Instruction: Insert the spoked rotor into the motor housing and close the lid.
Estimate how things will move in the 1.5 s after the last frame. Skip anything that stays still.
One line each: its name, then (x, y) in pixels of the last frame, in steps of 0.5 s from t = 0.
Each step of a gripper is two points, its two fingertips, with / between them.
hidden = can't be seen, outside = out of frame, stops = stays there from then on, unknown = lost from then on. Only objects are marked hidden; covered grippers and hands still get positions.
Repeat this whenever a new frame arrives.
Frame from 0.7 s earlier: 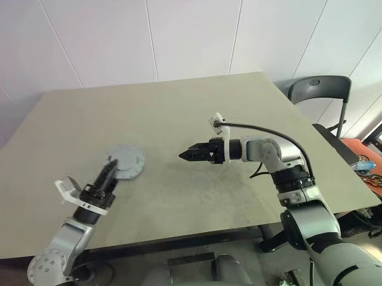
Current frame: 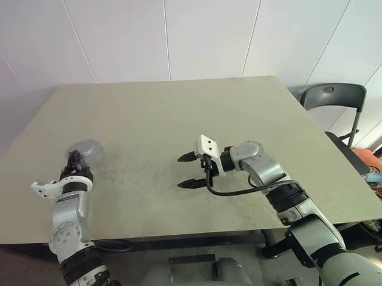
gray round motor housing: (85, 154) (97, 164) (104, 169) hidden
left gripper: (73, 151)/(78, 151) (89, 160)/(93, 160) (102, 165)/(107, 165) (112, 162)/(135, 170)
right gripper: (177, 185)/(177, 160) (177, 185)/(177, 160) (176, 183)/(177, 158) (189, 174)/(193, 152)

